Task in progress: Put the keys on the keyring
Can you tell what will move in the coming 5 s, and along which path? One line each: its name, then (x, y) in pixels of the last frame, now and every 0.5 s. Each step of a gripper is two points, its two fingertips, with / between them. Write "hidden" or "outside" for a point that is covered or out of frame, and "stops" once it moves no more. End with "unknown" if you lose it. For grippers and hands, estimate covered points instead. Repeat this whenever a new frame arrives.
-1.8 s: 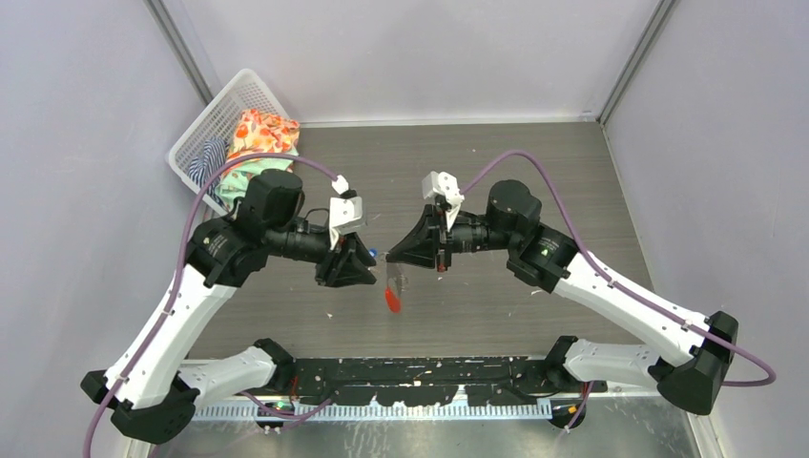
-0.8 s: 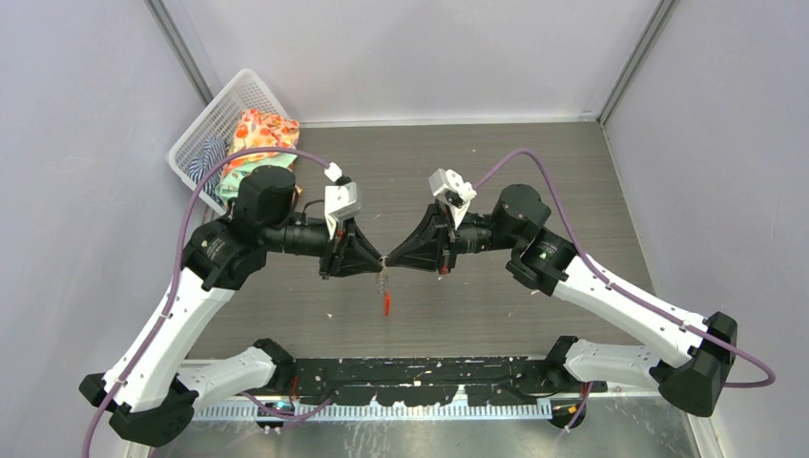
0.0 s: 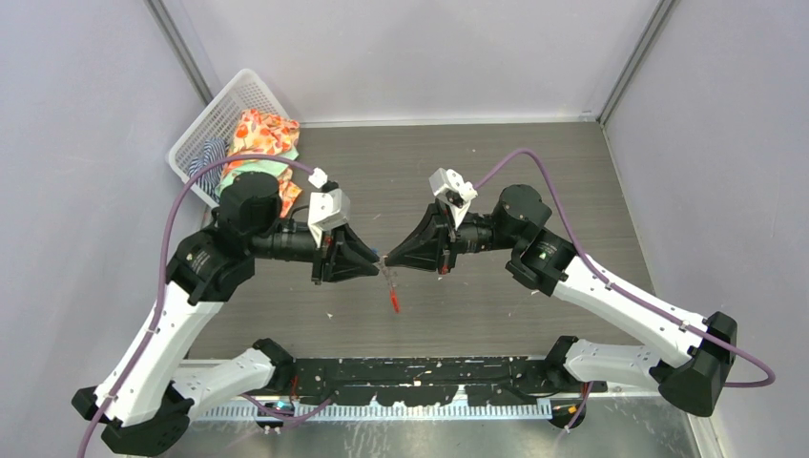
metal keyring holder with red tab: (392, 287) (387, 287) (387, 286) (385, 287) (379, 290) (389, 298) (389, 281) (385, 273) (381, 274) (376, 274) (385, 288)
robot's left gripper: (380, 261)/(380, 269) (383, 257)/(384, 263) (383, 257)/(384, 258) (379, 246)/(379, 247) (376, 262)/(376, 263) (381, 280)/(381, 281) (388, 270)/(388, 271) (387, 265)/(387, 266) (383, 264)/(383, 265) (370, 255)/(370, 256) (372, 264)/(372, 264)
robot's right gripper: (385, 259)/(385, 259) (383, 255)/(383, 255) (383, 252)/(383, 252) (388, 257)/(388, 244) (405, 261)/(406, 244) (404, 262)/(405, 247) (404, 261)/(406, 246) (405, 263)/(406, 249) (416, 229)/(427, 216) (459, 242)/(473, 240) (472, 240)/(480, 239)

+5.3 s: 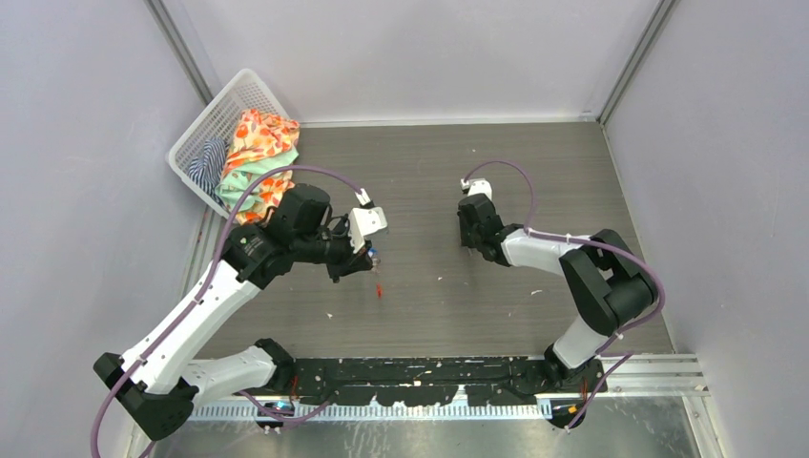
key with yellow tag: hidden hidden hidden hidden hidden (413, 269) (388, 285) (396, 275) hidden hidden hidden
robot's right gripper: (467, 233)/(475, 232) (464, 232)/(474, 231) (462, 230)/(471, 229) (465, 235)/(469, 234) (462, 237)/(462, 237) (417, 257)/(417, 257) (389, 277)/(389, 277) (395, 263)/(395, 263) (435, 268)/(435, 268) (428, 271)/(432, 269) (426, 271)/(435, 265)

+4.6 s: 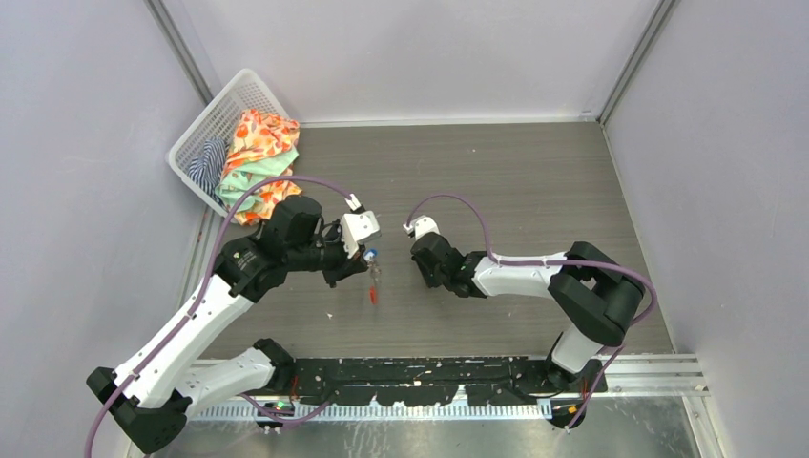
key with yellow tag: hidden hidden hidden hidden hidden hidden (411, 274) (398, 274) (386, 275) (377, 276) (376, 276)
robot's right gripper: (427, 271)/(433, 268) (426, 269)/(436, 264) (433, 269)/(439, 266) (432, 269)/(434, 268) (435, 270)/(435, 270) (432, 260)/(432, 260) (409, 271)/(409, 271) (385, 276)/(385, 276) (379, 267)/(379, 267) stops

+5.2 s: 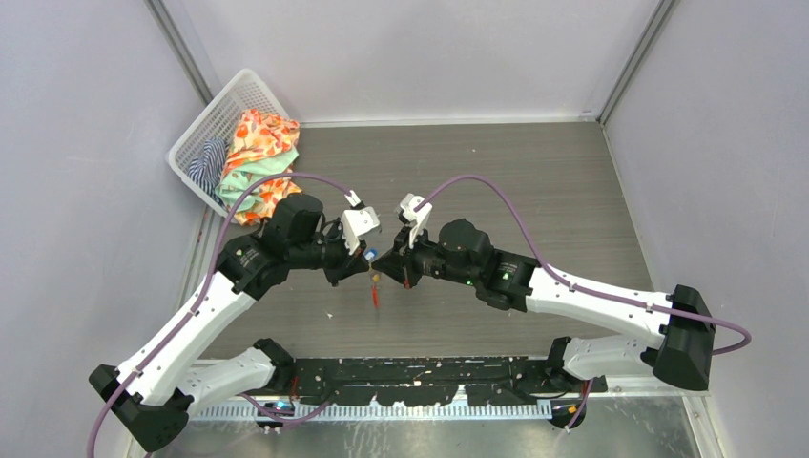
metal keyring holder with red tab: (374, 286) (374, 288) (375, 287) (375, 284) (377, 282) (382, 285) (386, 290) (391, 294) (393, 295) stops
key with yellow tag: (375, 276) (375, 276) (376, 275) (377, 269) (379, 266) (384, 270) (391, 275) (398, 281) (403, 283) stops
robot's left gripper: (369, 266)/(370, 267) (369, 267)/(370, 267) (369, 267)/(370, 268) (368, 265)/(368, 266) (370, 263)/(370, 264) (375, 266)/(375, 267) (384, 269)/(384, 270) (389, 272)/(389, 273) (386, 267)/(386, 283) (393, 268)/(392, 282) (395, 272)/(395, 274)
robot's right gripper: (375, 262)/(375, 262) (376, 258)/(376, 258) (378, 258)/(378, 258) (382, 259)/(382, 259) (385, 257)/(385, 257) (397, 261)/(409, 247) (390, 266)/(394, 252) (392, 268)/(393, 267) (399, 272)/(399, 272) stops

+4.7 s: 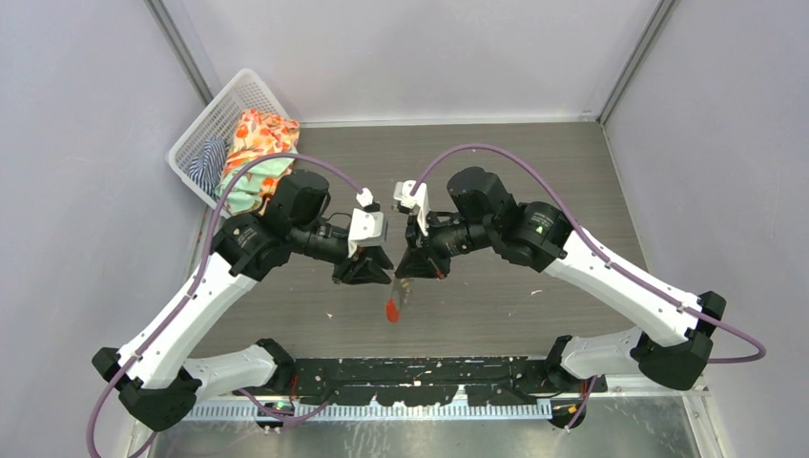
metal keyring holder with red tab: (397, 299) (397, 299) (401, 294) (401, 290) (397, 289) (400, 284) (402, 282) (403, 286) stops
robot's left gripper: (393, 270)/(392, 280) (395, 271)/(395, 272) (397, 263)/(397, 264) (397, 262)/(397, 263) (397, 262)/(397, 263) (399, 258)/(399, 259) (401, 256)/(401, 257) (402, 259)/(402, 260) (403, 258)/(403, 259) (403, 256)/(404, 258) (399, 260)/(399, 275)
robot's right gripper: (398, 272)/(398, 271) (397, 274)/(397, 274) (407, 263)/(409, 257) (405, 262)/(405, 261) (406, 265)/(406, 265) (405, 270)/(406, 267) (417, 266)/(420, 254) (409, 259)/(412, 247) (406, 258)/(407, 249) (408, 256)/(408, 256) (416, 259)/(416, 259)

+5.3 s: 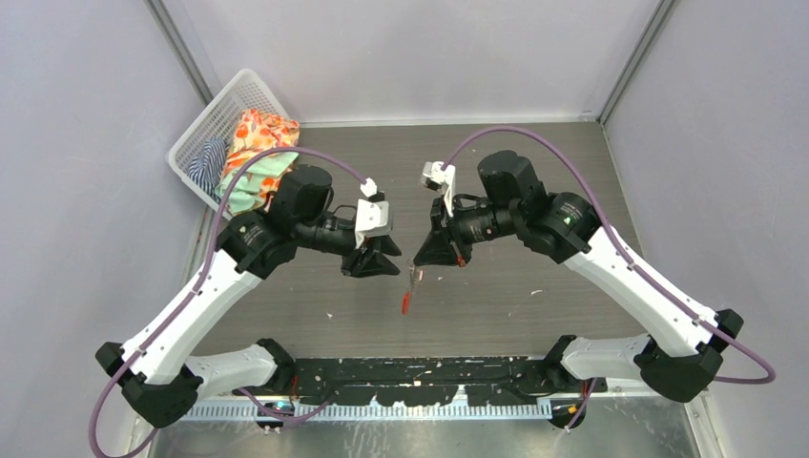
robot's left gripper: (401, 255)/(400, 270) (406, 258)/(405, 268) (404, 266)/(404, 267) (401, 263)/(401, 264) (409, 250)/(409, 251) stops
robot's right gripper: (416, 261)/(416, 261) (409, 265)/(409, 265) (406, 264)/(406, 264) (417, 260)/(423, 246) (412, 255)/(414, 251) (416, 253)/(417, 252) (417, 253)/(417, 253) (416, 257)/(416, 257) (422, 255)/(425, 245) (416, 249)/(418, 244) (416, 249)/(416, 249)

